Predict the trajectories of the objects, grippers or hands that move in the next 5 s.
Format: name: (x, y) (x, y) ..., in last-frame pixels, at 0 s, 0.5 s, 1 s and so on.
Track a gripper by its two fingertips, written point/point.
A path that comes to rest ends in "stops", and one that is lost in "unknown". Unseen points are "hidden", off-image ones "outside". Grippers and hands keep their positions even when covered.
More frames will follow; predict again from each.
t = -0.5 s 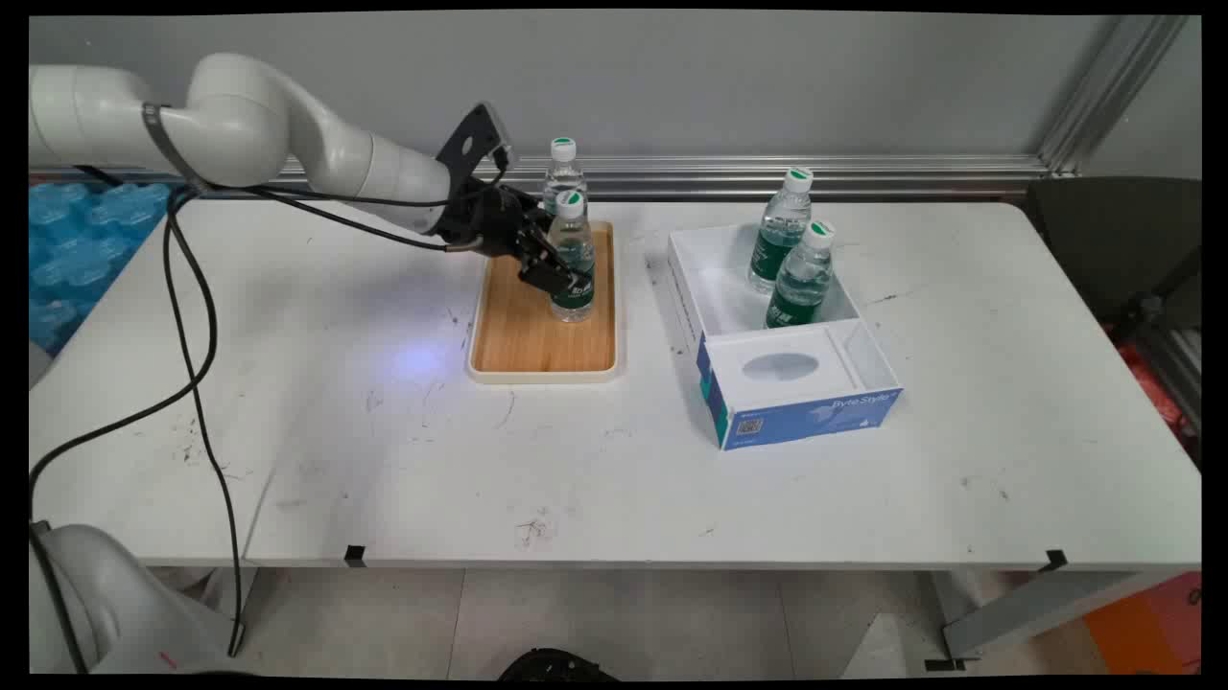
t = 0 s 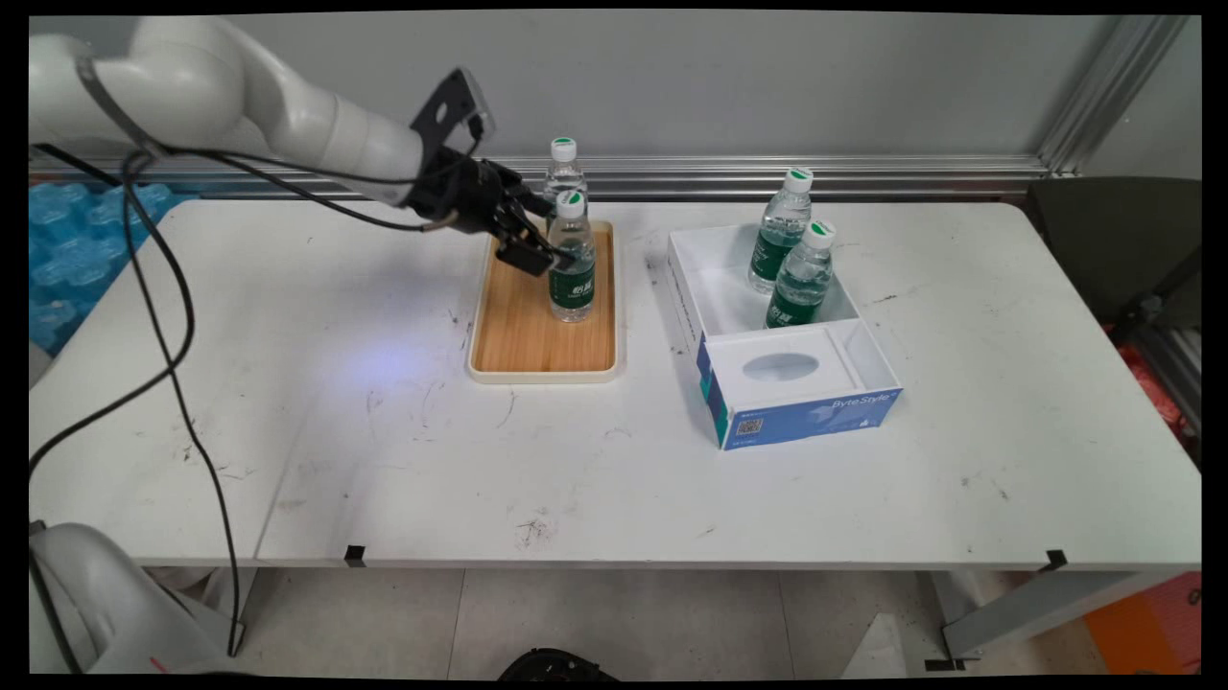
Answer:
water bottle with green label: (798, 289) (798, 289) (798, 289) (798, 289) (798, 289) (798, 289) (799, 288) (800, 284) (802, 281) (805, 248) (791, 175)
black robot gripper: (574, 261)/(568, 219) (569, 228)/(558, 177) (564, 195)/(549, 136) (644, 208)/(627, 154) (724, 221)/(705, 171) (784, 252)/(765, 207) (810, 274)/(791, 234) (817, 278)/(800, 242) (825, 283)/(809, 249) (831, 252)/(815, 220) (816, 186)/(800, 153)

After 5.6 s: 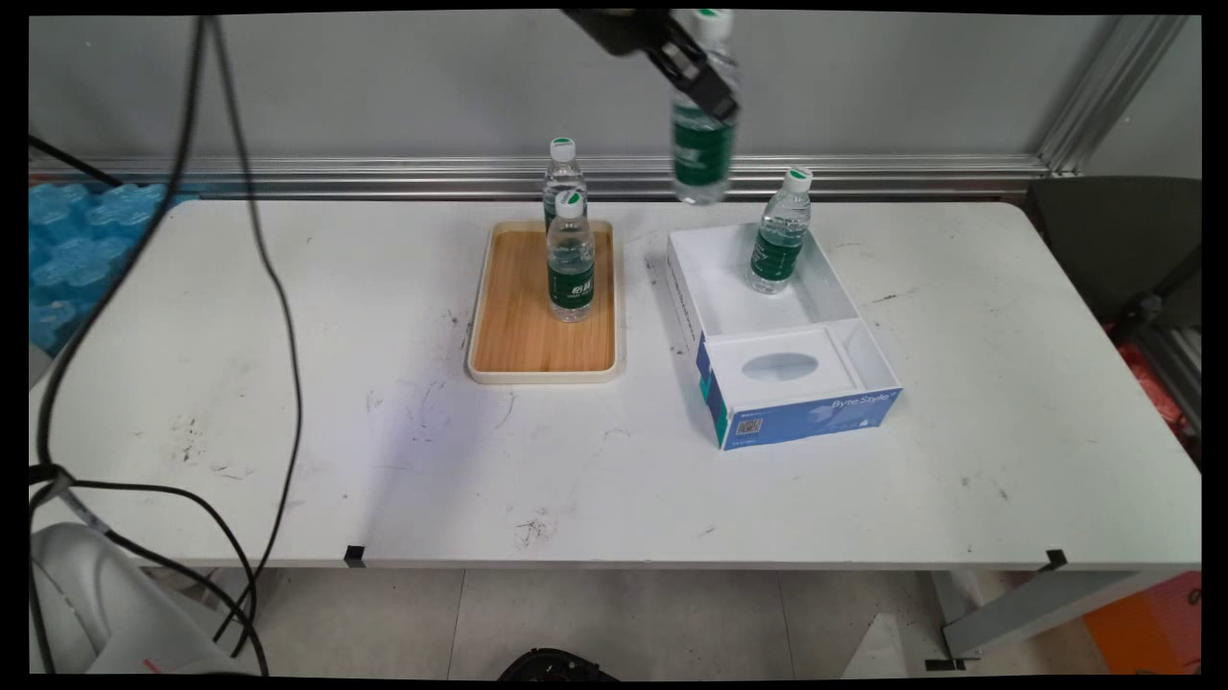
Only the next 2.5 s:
water bottle with green label: (704, 111) (629, 108) (553, 106) (495, 115) (502, 168) (507, 197)
black robot gripper: (731, 113)/(721, 82) (655, 108)/(647, 78) (579, 103)/(573, 74) (519, 111)/(515, 82) (523, 165)/(519, 138) (527, 197)/(523, 170)

